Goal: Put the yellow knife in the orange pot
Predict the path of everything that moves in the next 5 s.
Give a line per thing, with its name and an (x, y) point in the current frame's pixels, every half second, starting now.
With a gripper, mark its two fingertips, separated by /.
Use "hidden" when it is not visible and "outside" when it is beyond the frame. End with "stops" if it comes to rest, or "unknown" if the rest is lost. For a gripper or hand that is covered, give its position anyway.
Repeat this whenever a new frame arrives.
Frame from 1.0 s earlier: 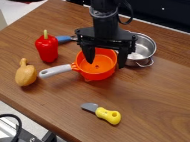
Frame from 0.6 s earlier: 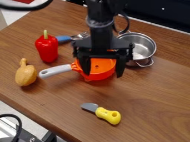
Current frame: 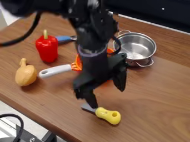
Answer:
yellow-handled toy knife: (103, 114) (103, 114) (102, 114) (102, 114) (102, 82) (100, 59) (99, 57) (99, 60) (98, 64) (96, 64) (95, 64)
black robot gripper: (95, 108)/(122, 91) (100, 126)/(119, 104) (102, 126)/(117, 109) (104, 125)/(114, 115) (104, 92)/(115, 84) (103, 67)/(112, 60) (102, 65)/(112, 58) (101, 66)/(111, 60) (95, 65)/(109, 59) (91, 71)/(112, 68) (87, 78)/(116, 77)

